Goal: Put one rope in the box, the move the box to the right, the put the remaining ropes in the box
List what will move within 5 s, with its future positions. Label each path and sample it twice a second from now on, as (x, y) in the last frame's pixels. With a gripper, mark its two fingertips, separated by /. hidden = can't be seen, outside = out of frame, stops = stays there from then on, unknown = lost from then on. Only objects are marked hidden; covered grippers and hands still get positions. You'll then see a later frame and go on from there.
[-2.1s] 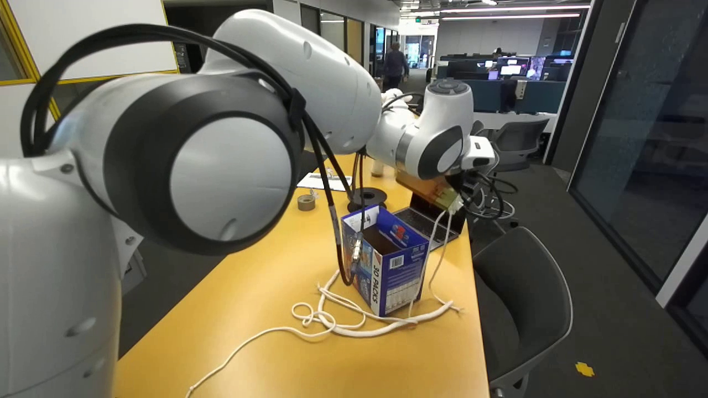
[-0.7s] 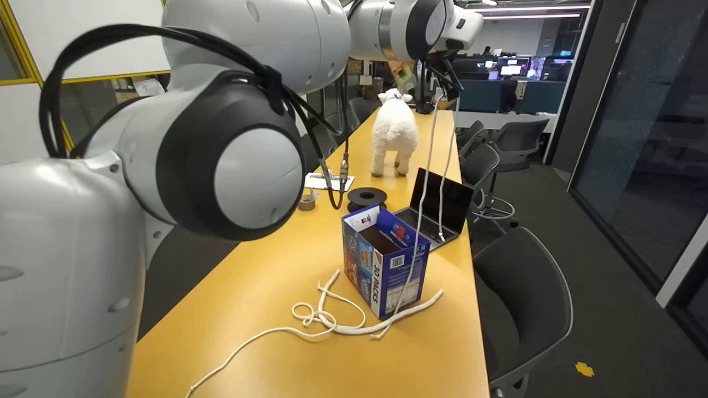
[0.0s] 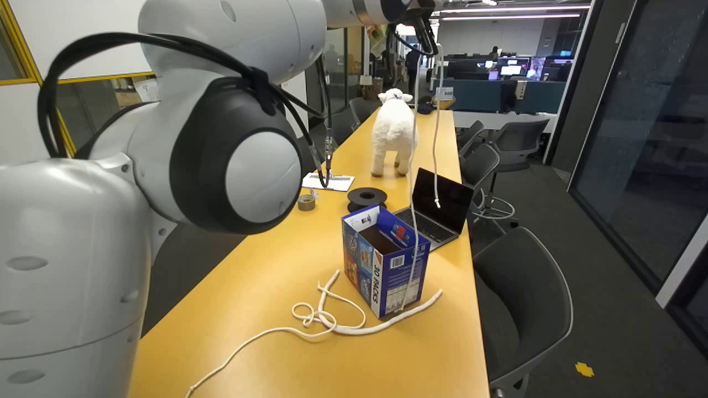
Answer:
thin white rope: (421, 165) (416, 180) (410, 194) (403, 198) (394, 186) (386, 192) (381, 217) (376, 229) (374, 238) (384, 235) (392, 235)
gripper: (433, 52)/(432, 49) (400, 51)/(398, 47) (397, 84)/(395, 80) (390, 84)/(388, 81) (388, 60)/(385, 57) (373, 70)/(371, 66) (366, 103)/(363, 100) (360, 139)/(357, 136) (366, 156)/(364, 153) (389, 146)/(387, 143) (409, 151)/(407, 148)

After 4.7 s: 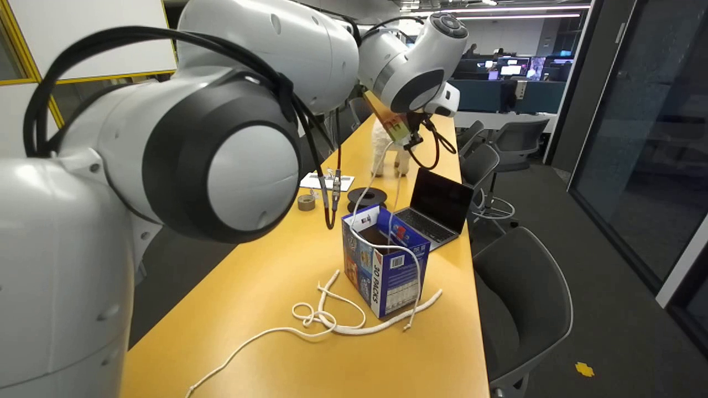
thin white rope: (387, 234) (395, 235) (402, 236) (406, 238) (395, 247) (389, 253) (393, 260) (396, 266) (398, 273) stops
gripper: (399, 146)/(396, 142) (412, 155)/(410, 152) (427, 154)/(425, 151) (419, 158)/(418, 155) (387, 169)/(384, 167) (372, 195)/(369, 193) (369, 218)/(366, 215) (377, 236)/(362, 225) (386, 216)/(359, 201) (359, 220)/(326, 205) (310, 251)/(274, 241)

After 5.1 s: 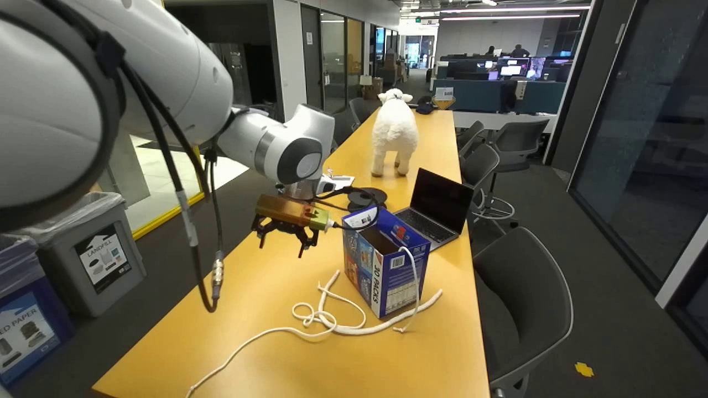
gripper: (300, 256)/(265, 248) (284, 277)/(251, 274) (306, 285)/(275, 289) (321, 298)/(293, 306) (329, 299)/(302, 310) (326, 308)/(299, 318) (332, 308)/(305, 317) stops

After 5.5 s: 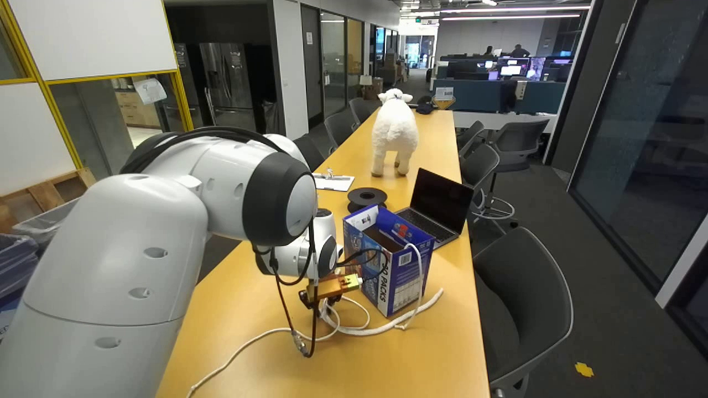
thin white rope: (403, 271) (407, 270) (414, 267) (424, 260) (427, 258) stops
thick white rope: (367, 313) (374, 312) (397, 300) (414, 258) (421, 224) (427, 200) (442, 182) (452, 170) (455, 142) (449, 117) (430, 117)
thin white rope: (301, 328) (305, 328) (336, 315) (384, 282) (407, 248) (419, 216) (436, 198) (443, 186) (445, 160) (440, 132) (423, 131)
gripper: (328, 311)/(317, 314) (328, 312)/(324, 313) (368, 292)/(363, 293) (417, 235)/(412, 235) (436, 186)/(432, 185) (444, 156)/(440, 155) (460, 140)/(457, 138) (469, 127)/(467, 124) (467, 101)/(466, 96) (464, 65)/(463, 60) (442, 70)/(441, 66)

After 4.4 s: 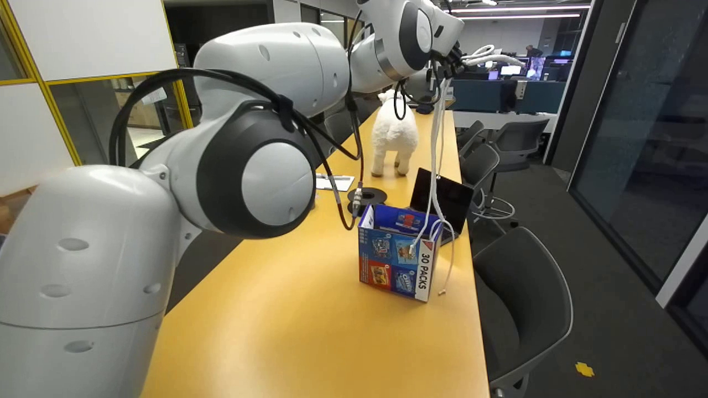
thick white rope: (452, 117) (434, 114) (413, 138) (392, 164) (371, 190) (368, 202) (365, 214) (386, 220) (406, 226) (402, 223) (394, 228)
thin white rope: (444, 133) (427, 127) (408, 156) (389, 188) (370, 219) (368, 229) (366, 240) (377, 247) (387, 254) (388, 252) (381, 254)
gripper: (465, 68)/(464, 64) (448, 64)/(447, 59) (419, 103)/(418, 99) (394, 139)/(393, 135) (382, 166)/(381, 163) (379, 183)/(377, 180) (378, 202)/(376, 199) (397, 211)/(396, 208) (425, 224)/(424, 221) (421, 222)/(421, 219) (401, 219)/(401, 216)

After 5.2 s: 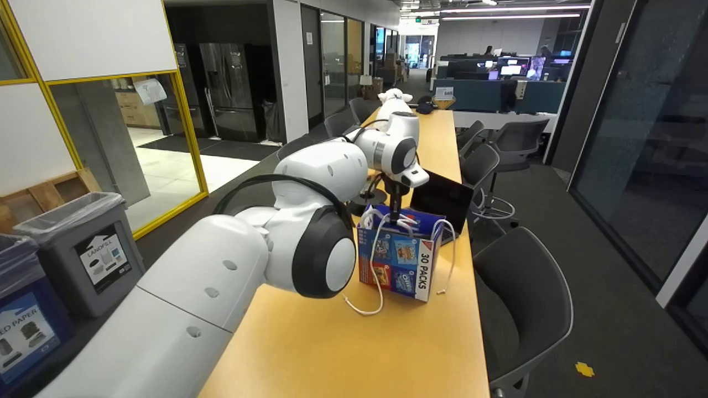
blue cardboard snack box: (399, 252) (399, 252) (399, 252) (399, 252) (399, 252) (399, 252) (399, 252) (399, 252) (404, 249) (417, 242) (429, 234)
thin white rope: (427, 252) (427, 252) (427, 252) (427, 252) (427, 252) (427, 252) (427, 252) (427, 252) (431, 252) (441, 251) (451, 251)
thick white rope: (389, 233) (390, 243) (392, 245) (393, 247) (393, 247) (393, 247) (393, 247) (393, 247) (398, 243) (411, 236) (424, 228)
thin white rope: (377, 256) (377, 264) (377, 266) (377, 266) (377, 266) (377, 266) (377, 266) (377, 266) (382, 263) (394, 253) (406, 243)
gripper: (394, 226)/(394, 224) (395, 238)/(395, 233) (409, 234)/(408, 221) (420, 212)/(416, 196) (425, 217)/(421, 201) (435, 223)/(430, 207) (445, 228)/(440, 212) (446, 232)/(442, 215) (446, 236)/(442, 219) (454, 237)/(451, 226) (468, 242)/(467, 239)

